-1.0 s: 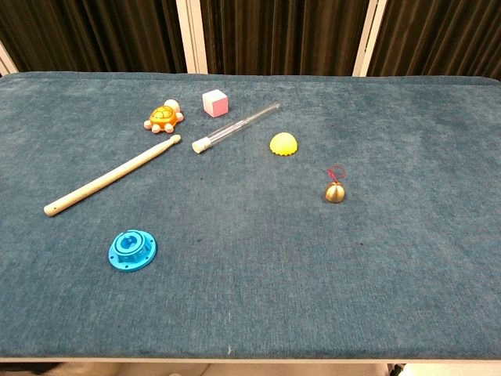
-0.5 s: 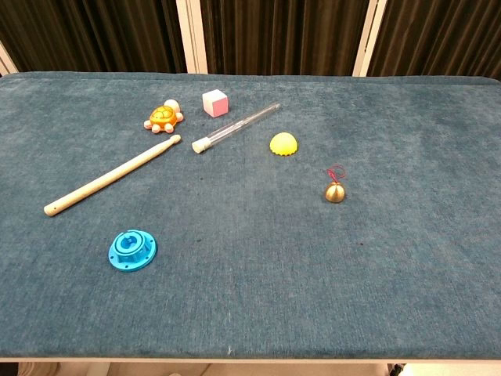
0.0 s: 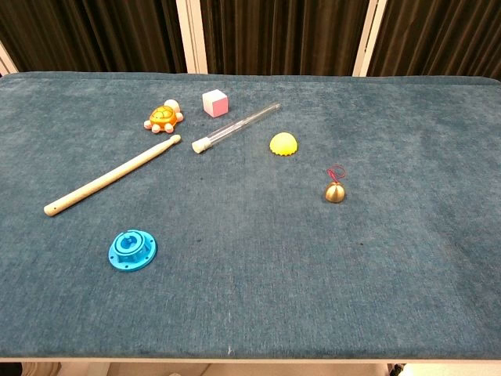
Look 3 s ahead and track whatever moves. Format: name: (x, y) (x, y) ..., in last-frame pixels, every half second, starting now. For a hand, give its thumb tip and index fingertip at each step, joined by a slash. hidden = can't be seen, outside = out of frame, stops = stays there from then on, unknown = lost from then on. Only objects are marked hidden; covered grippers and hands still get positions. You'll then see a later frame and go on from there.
small brass bell with red loop: (335, 191) (335, 191) (335, 191) (335, 191) (335, 191) (334, 184) (338, 100)
five-fingered robot hand: outside (420, 178)/(394, 138) (377, 196)/(354, 162) (358, 201)/(340, 172) (342, 203)/(329, 180) (335, 196)/(327, 175) (338, 113)/(332, 87)

